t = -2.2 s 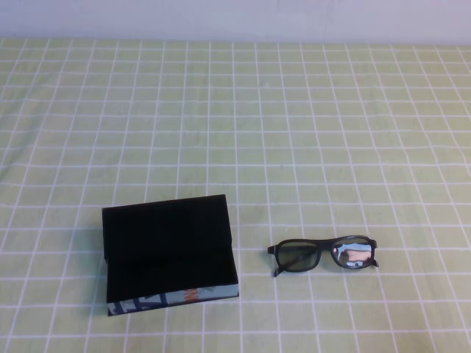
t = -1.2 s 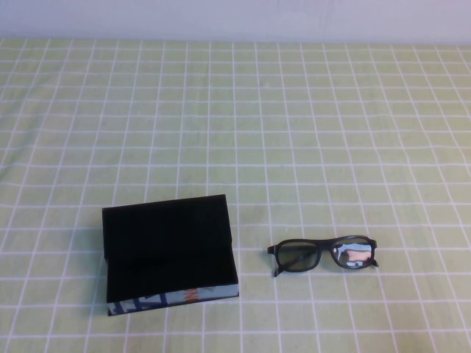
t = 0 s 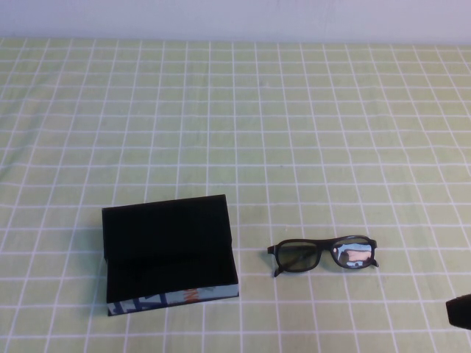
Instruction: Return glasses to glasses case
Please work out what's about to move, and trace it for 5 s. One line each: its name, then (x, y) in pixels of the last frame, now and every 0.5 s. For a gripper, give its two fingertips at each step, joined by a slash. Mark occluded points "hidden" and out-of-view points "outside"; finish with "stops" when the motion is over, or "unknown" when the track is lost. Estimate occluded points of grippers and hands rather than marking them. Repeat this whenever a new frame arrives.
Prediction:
black glasses: (323, 254) (323, 254) (323, 254) (322, 254) (321, 253) (321, 253) (321, 253) (324, 250) (312, 243) (227, 248) (174, 261)
robot's right gripper: (457, 314)/(457, 314) (363, 274)/(363, 274) (326, 250)/(324, 225) (327, 254)/(320, 223) (328, 260)/(321, 231) (326, 261)/(320, 234) (327, 261)/(322, 240) (326, 258)/(324, 245) (333, 265)/(331, 260) (218, 248)/(217, 242) (168, 272)/(166, 266)

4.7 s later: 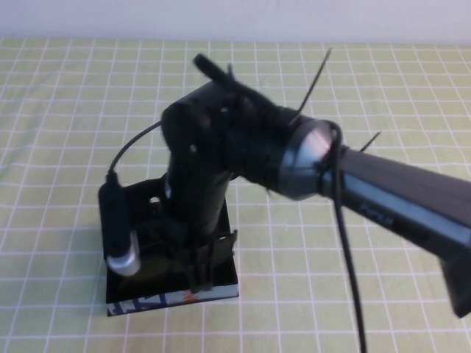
black glasses: (177, 254) (172, 265) (169, 275) (174, 279) (174, 279) (174, 279) (174, 279) (174, 279) (174, 279) (174, 277) (174, 274)
robot's left gripper: outside outside outside outside outside outside outside outside (135, 325)/(135, 325) (155, 314)/(155, 314) (148, 307)/(148, 307)
robot's right gripper: (180, 264)/(179, 258) (172, 276)/(171, 271) (177, 283)/(176, 277) (180, 290)/(176, 267) (194, 235)/(194, 213) (234, 179)/(234, 179) (247, 145)/(247, 145) (246, 144)/(246, 144) (245, 145)/(245, 145) (232, 155)/(232, 155) (220, 172)/(220, 172)

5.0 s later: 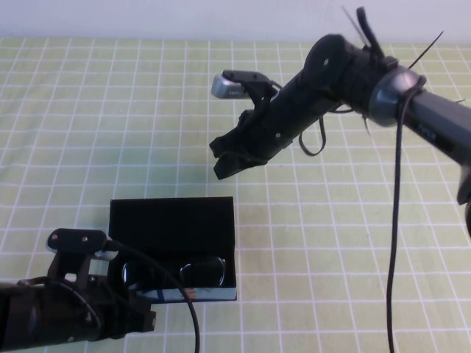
black glasses case: (172, 250) (172, 250) (168, 251) (168, 272) stops
robot's left gripper: (148, 307)/(148, 307) (148, 307)/(148, 307) (144, 306)/(144, 306) (141, 304)/(141, 304) (111, 278)/(111, 278) outside (15, 300)/(15, 300) (18, 302)/(18, 302) stops
robot's right gripper: (220, 172)/(220, 172) (221, 205)/(221, 205) (212, 204)/(212, 204) (200, 259)/(200, 259) (204, 277)/(204, 277) (252, 231)/(252, 231) (395, 294)/(395, 294) (439, 338)/(439, 338) (470, 282)/(470, 282) outside outside

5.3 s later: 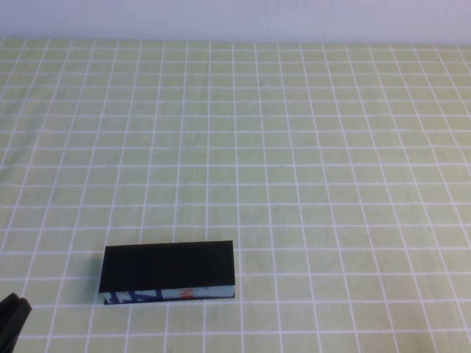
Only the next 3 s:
robot's left gripper: (19, 303)/(19, 303) (1, 292)/(1, 292) outside outside stops

